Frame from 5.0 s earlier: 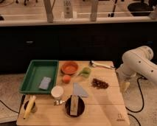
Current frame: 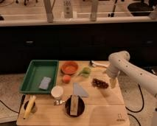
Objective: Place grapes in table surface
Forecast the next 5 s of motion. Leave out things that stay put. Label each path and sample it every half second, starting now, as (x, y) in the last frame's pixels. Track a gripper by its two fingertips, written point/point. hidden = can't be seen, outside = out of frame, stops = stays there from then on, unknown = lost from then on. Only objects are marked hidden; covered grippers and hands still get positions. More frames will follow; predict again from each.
robot's right gripper: (112, 88)/(104, 75) (112, 89)/(103, 76) (111, 90)/(102, 77) (111, 90)/(102, 78) (110, 90)/(102, 78) stops

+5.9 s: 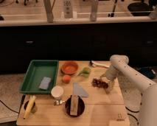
robot's right gripper: (110, 91)/(101, 79) (110, 91)/(101, 79) (110, 91)/(100, 80) (109, 91)/(100, 80) (109, 92)/(100, 80) (109, 92)/(100, 80) (109, 92)/(100, 80) (109, 92)/(100, 80) (109, 92)/(100, 81) (109, 92)/(100, 81) (107, 91)/(101, 83)

